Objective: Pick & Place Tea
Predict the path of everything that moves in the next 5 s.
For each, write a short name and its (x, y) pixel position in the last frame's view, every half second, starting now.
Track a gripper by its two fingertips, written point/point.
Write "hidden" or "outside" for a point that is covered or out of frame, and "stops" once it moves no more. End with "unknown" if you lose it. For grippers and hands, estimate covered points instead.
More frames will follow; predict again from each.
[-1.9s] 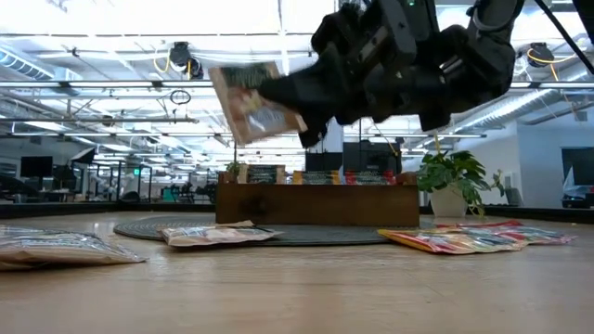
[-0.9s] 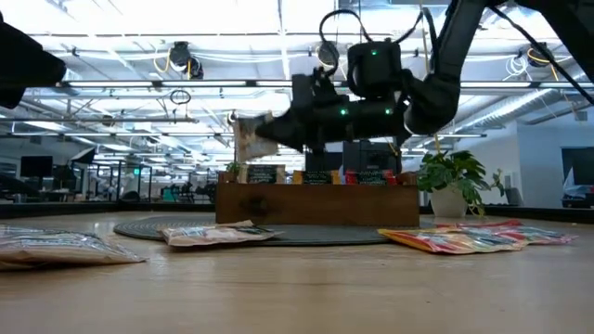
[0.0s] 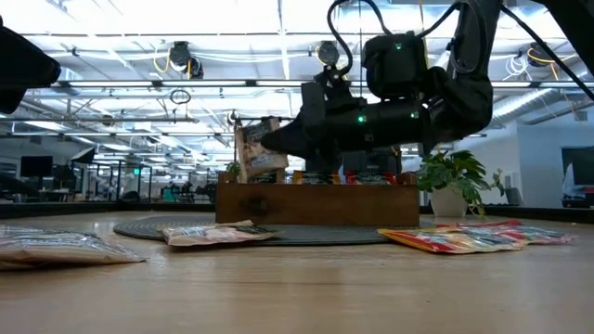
beige vanilla cinnamon tea packet: (261, 148) (253, 117) (269, 68) (254, 56) (245, 71) (243, 86) (244, 94) (254, 120) (260, 153) (263, 180) (263, 184)
left gripper: (58, 72)/(57, 68) (102, 63)/(100, 58) outside (231, 25)/(229, 22) (242, 39)/(239, 41) (236, 56)/(234, 58) (239, 70)/(236, 72) (252, 101)/(249, 102) (258, 137)/(256, 138) (261, 164)/(260, 164) (258, 167)/(262, 164)
right gripper: (262, 142)/(265, 140) (254, 110)/(257, 109) (273, 63)/(276, 61) (258, 51)/(260, 49) (249, 65)/(252, 63) (265, 87)/(270, 85) (361, 102)/(365, 96) (437, 100)/(433, 86) stops

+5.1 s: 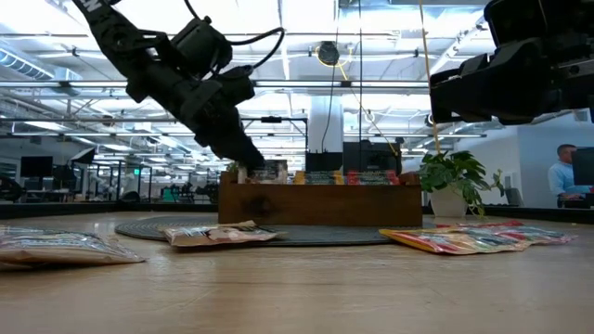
left gripper: (257, 168)/(263, 164) (260, 131)/(265, 128) (254, 9)/(251, 6) (267, 52)/(266, 47) (267, 115)/(267, 110) (332, 51)/(329, 47) (348, 48)/(345, 44) (410, 109)/(409, 103) (492, 163)/(494, 156) (496, 167)/(498, 161) (503, 180)/(505, 175)
right gripper: (436, 100)/(432, 85) (436, 100)/(432, 85) (437, 106)/(433, 91) (424, 37)/(433, 49) (428, 52)/(436, 62) (440, 76)/(451, 86) (451, 99)/(459, 116) (476, 106)/(467, 123) (504, 124)/(485, 122) (506, 153)/(497, 124) (516, 191)/(508, 157)

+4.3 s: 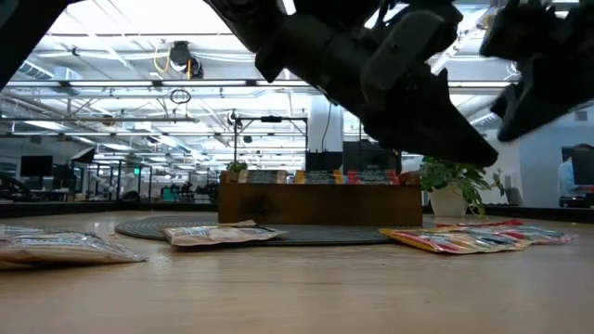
red strawberry tea packet: (527, 235) (528, 235) (530, 235) (541, 236) (549, 237) (553, 238) (553, 238) (555, 239) stops
yellow peach tea packet: (454, 241) (454, 241) (454, 241) (452, 241) (450, 241) (449, 241) (449, 241) (453, 242) (459, 243) (467, 243) (472, 240)
left gripper: (493, 161)/(496, 156) (500, 174)/(502, 170) (507, 188)/(509, 184) (500, 214)/(502, 210) (499, 222)/(501, 218) (500, 223)/(503, 219) (501, 223)/(504, 218) (508, 225)/(511, 220) (521, 237)/(524, 231) (528, 240)/(532, 234) (531, 242)/(536, 235)
right gripper: (502, 138)/(493, 111) (512, 176)/(504, 144) (522, 214)/(515, 177) (532, 225)/(520, 191) (535, 225)/(523, 197) (537, 218)/(524, 196) (540, 199)/(523, 186) outside outside outside (555, 234)/(549, 217)

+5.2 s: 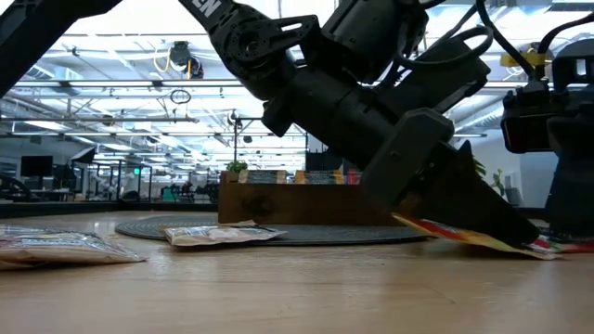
red strawberry tea packet: (555, 242) (551, 241) (536, 235) (502, 197) (454, 135) (402, 115) (376, 137) (375, 163) (373, 186) (373, 193) (373, 194)
yellow peach tea packet: (473, 238) (476, 238) (473, 241) (464, 246) stops
left gripper: (531, 242)/(536, 236) (533, 242)/(537, 236) (525, 203)/(530, 197) (438, 168)/(446, 163) (317, 194)/(327, 191) (277, 156)/(283, 153) (213, 95)/(219, 91) (197, 94)/(204, 89) (195, 94)/(203, 90) (211, 96)/(219, 92) (237, 99)/(245, 94)
right gripper: (555, 234)/(549, 217) (549, 236)/(546, 219) (538, 229)/(534, 222) (517, 181)/(513, 176) (468, 108)/(464, 104) (411, 92)/(407, 89) (382, 111)/(379, 109) (379, 147)/(375, 143) (376, 171)/(370, 168) (387, 153)/(374, 148) (408, 116)/(383, 106)

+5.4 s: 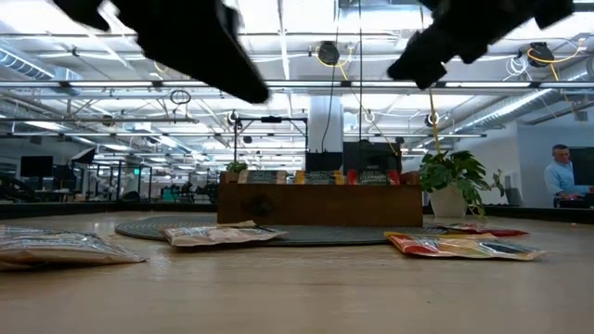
yellow peach tea packet: (463, 246) (463, 246) (463, 246) (463, 246) (453, 245) (436, 241) (433, 238) (433, 238) (436, 238) (451, 238) (466, 237)
left gripper: (258, 101)/(266, 96) (342, 180)/(350, 175) (347, 176)/(355, 171) (360, 166)/(366, 161) (357, 173)/(365, 168) (353, 194)/(364, 187) (363, 194)/(375, 187) (386, 185)/(398, 176) (404, 244)/(418, 232) (410, 245)/(422, 235) (417, 245)/(426, 238)
right gripper: (424, 86)/(391, 73) (492, 135)/(458, 110) (509, 191)/(454, 147) (568, 224)/(472, 168) (549, 249)/(466, 188) (501, 248)/(459, 184) (463, 206)/(449, 158) (429, 192)/(425, 181) (453, 220)/(448, 202) (461, 225)/(457, 212) (470, 229)/(466, 221)

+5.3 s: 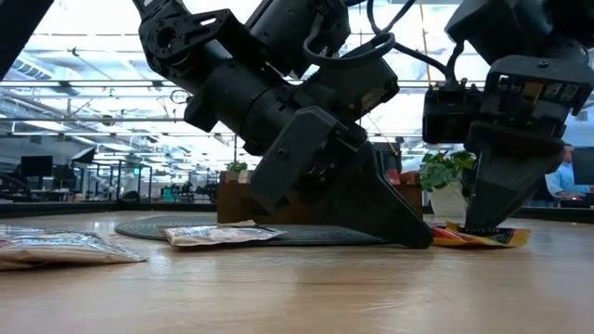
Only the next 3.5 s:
yellow peach tea packet: (474, 237) (454, 202) (433, 167) (412, 133) (379, 150) (346, 167) (325, 174) (326, 186)
beige tea packet: (222, 235) (221, 235) (219, 235) (218, 236) (216, 235) (213, 235) (211, 235) (205, 237)
left gripper: (420, 246)/(429, 239) (360, 240)/(371, 233) (300, 233)/(312, 227) (240, 227)/(254, 221) (232, 229)/(247, 220) (223, 231)/(240, 220) (222, 232)/(238, 220) (223, 225)/(239, 213)
right gripper: (475, 232)/(471, 226) (454, 187)/(450, 182) (432, 143)/(429, 139) (410, 98)/(407, 95) (374, 122)/(371, 119) (337, 146)/(335, 143) (319, 154)/(316, 150) (324, 166)/(321, 162)

